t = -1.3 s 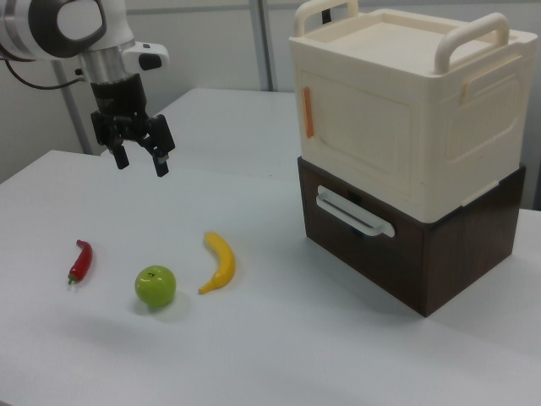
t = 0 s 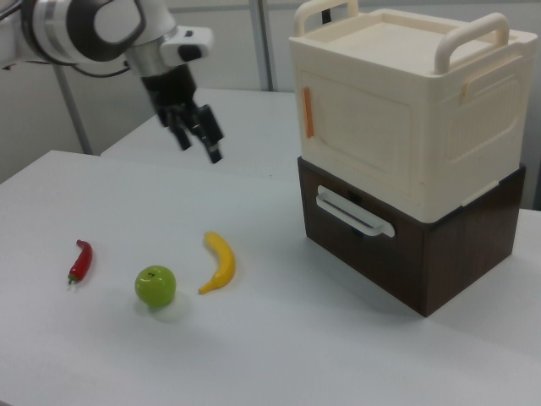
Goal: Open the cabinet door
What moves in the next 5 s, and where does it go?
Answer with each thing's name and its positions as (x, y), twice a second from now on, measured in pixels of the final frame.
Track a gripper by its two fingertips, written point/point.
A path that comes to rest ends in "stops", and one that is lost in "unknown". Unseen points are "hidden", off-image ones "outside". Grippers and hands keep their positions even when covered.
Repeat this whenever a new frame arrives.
cream cabinet door with copper handle: (353, 131) (353, 131) (353, 131) (353, 131) (353, 131) (352, 132) (349, 133) (346, 135) (344, 136) stops
gripper: (217, 160)/(189, 148) (282, 136)/(254, 124) (313, 123)/(283, 110) (321, 118)/(292, 109) (316, 116)/(301, 112) (311, 114)/(306, 113) (300, 121)/(295, 119) (294, 118)/(273, 112) (292, 76)/(262, 69) (301, 69)/(270, 63) (308, 87)/(277, 79)

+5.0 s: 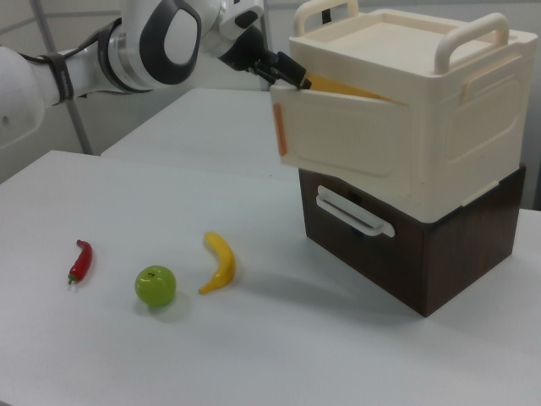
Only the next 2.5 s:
cream cabinet door with copper handle: (341, 138) (333, 151) (333, 166) (352, 186) (356, 191) (354, 191)
gripper: (308, 86)/(277, 79) (294, 99)/(260, 99) (299, 118)/(261, 123) (311, 136)/(264, 147) (279, 151)/(232, 154) (196, 159)/(157, 156)

